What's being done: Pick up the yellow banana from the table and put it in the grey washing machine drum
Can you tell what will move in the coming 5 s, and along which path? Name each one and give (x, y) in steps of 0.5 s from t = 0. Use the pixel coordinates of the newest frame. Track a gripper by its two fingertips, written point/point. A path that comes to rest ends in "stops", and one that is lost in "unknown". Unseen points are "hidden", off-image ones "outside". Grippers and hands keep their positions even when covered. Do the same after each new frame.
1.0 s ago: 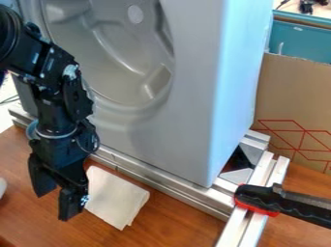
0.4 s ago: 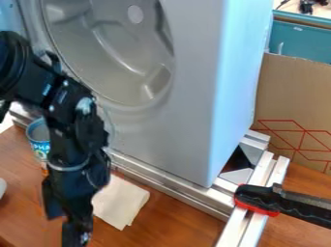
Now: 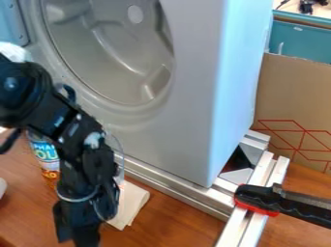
yellow banana: hidden hidden hidden (93, 202) (91, 173) (88, 136) (80, 106) (76, 82) (92, 79) (114, 83) (117, 86)
black robot gripper: (65, 240)/(88, 245) (90, 245)/(110, 245) (95, 230)/(111, 235) (95, 196)/(109, 206) (87, 159)/(105, 170) (77, 122)/(101, 131) (65, 97)/(89, 101) (58, 79)/(82, 78) (73, 81)/(95, 74) (96, 87)/(116, 78) (94, 95)/(123, 82)

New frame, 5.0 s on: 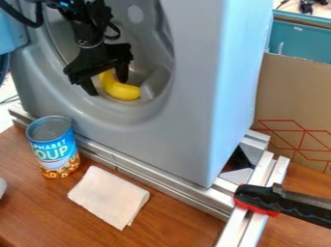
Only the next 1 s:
black robot gripper: (94, 95)/(123, 82) (73, 105)/(108, 102) (51, 115)/(93, 121)

